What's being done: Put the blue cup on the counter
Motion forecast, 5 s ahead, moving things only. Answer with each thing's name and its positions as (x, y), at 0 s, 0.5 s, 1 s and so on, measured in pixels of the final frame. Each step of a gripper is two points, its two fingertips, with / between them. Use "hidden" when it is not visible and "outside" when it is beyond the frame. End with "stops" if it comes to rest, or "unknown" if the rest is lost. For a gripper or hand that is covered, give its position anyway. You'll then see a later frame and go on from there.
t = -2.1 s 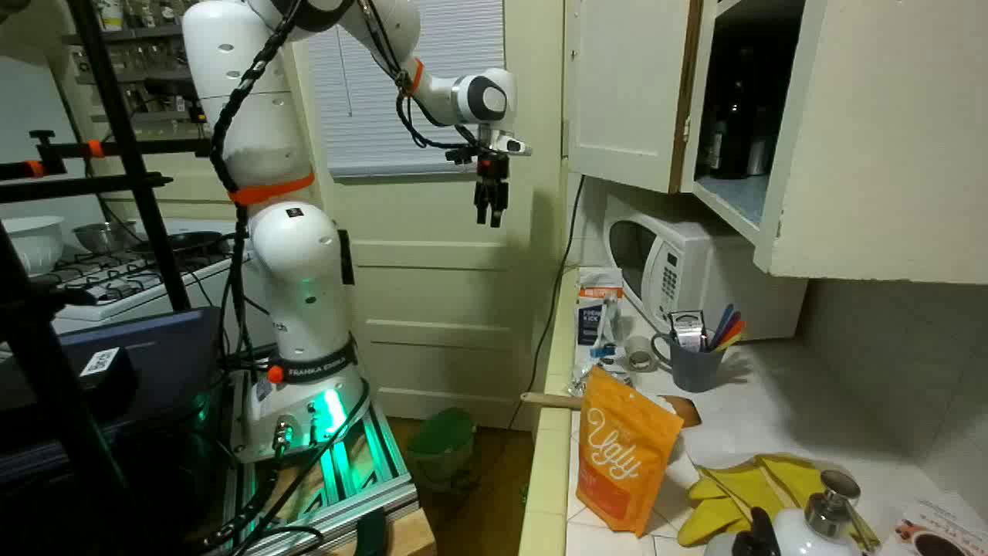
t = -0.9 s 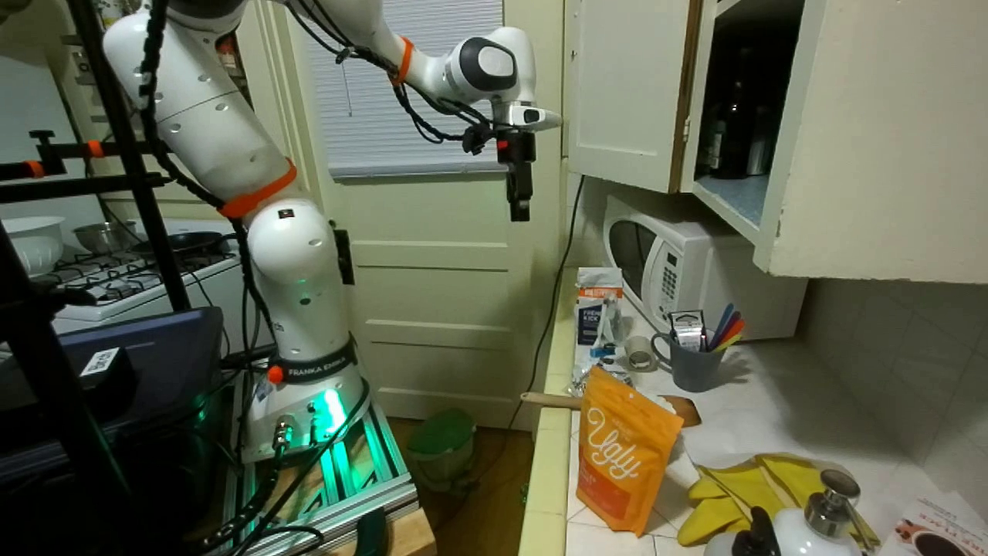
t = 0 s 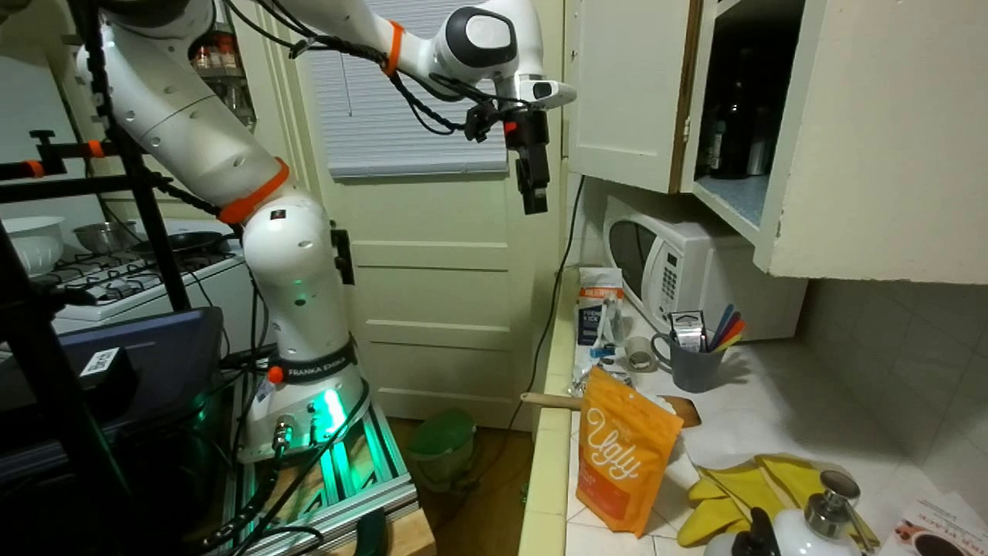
gripper: (541, 213)/(531, 215) (604, 205)/(581, 202) (659, 179)/(634, 173) (694, 155)/(661, 152) (709, 145)/(675, 143) (728, 146)/(697, 137) (742, 153)/(710, 144) (765, 153)/(726, 151) (763, 152)/(723, 152) (759, 154)/(720, 154) (755, 130)/(717, 134)

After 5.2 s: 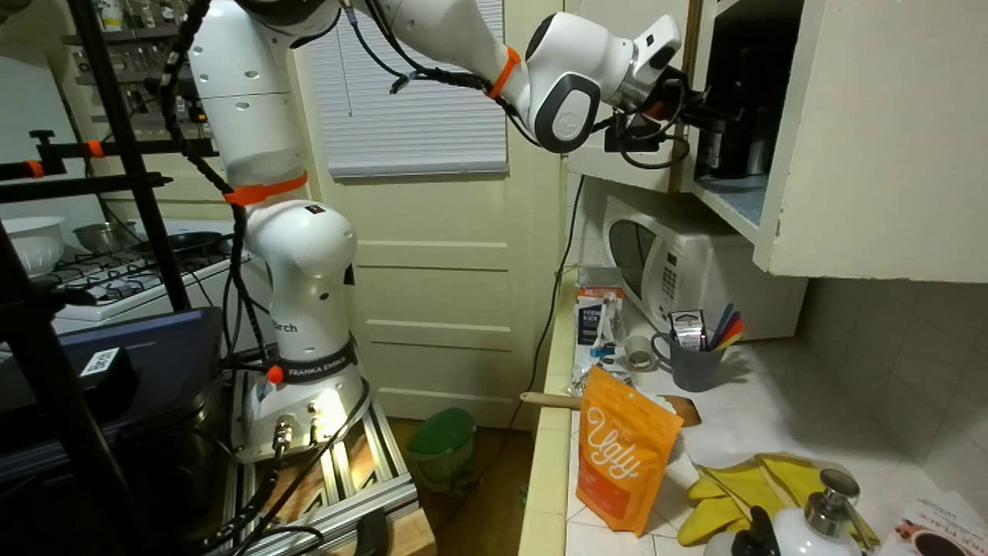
gripper: (748, 122)/(710, 126) (746, 133)/(707, 135) (742, 140)/(703, 142) (753, 169)/(708, 173) (764, 160)/(717, 167) (765, 158)/(719, 165) (767, 165)/(720, 170) (783, 169)/(733, 174) (783, 174)/(737, 173) (787, 185)/(745, 177) (797, 179)/(753, 173)

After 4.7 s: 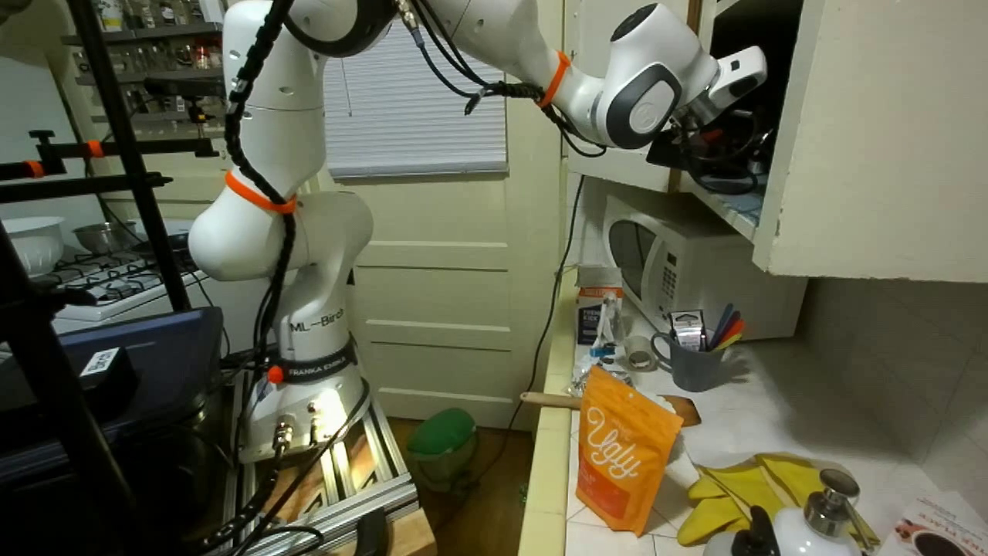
teal blue plastic cup: hidden hidden hidden hidden hidden hidden hidden hidden (758, 150) (739, 142) (720, 134)
gripper: (786, 182)/(744, 174) (809, 176)/(763, 172) (806, 174)/(762, 170) (815, 180)/(771, 175) (819, 183)/(780, 180) (822, 183)/(789, 182) (805, 183)/(773, 183) (776, 186)/(748, 185) (760, 194)/(734, 193) (728, 194)/(707, 192) (713, 181)/(694, 181)

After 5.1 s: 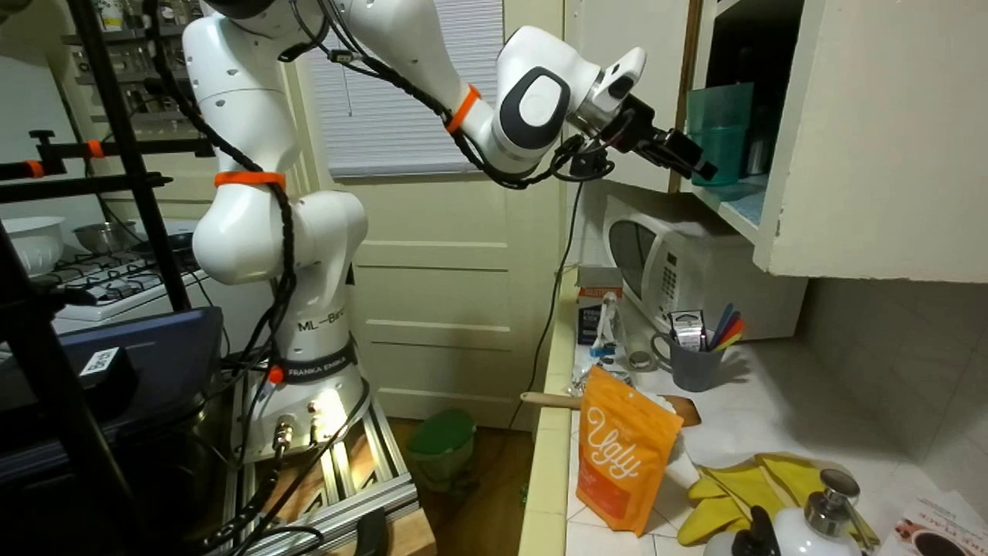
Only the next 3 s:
teal blue plastic cup: (718, 133) (690, 137) (662, 145) (641, 177) (624, 209) (588, 314) (616, 355)
gripper: (711, 181)/(691, 181) (684, 186)/(667, 184) (656, 190)/(641, 188) (632, 215)/(618, 210) (610, 243)/(595, 237) (590, 288)/(575, 278) (590, 285)/(575, 275)

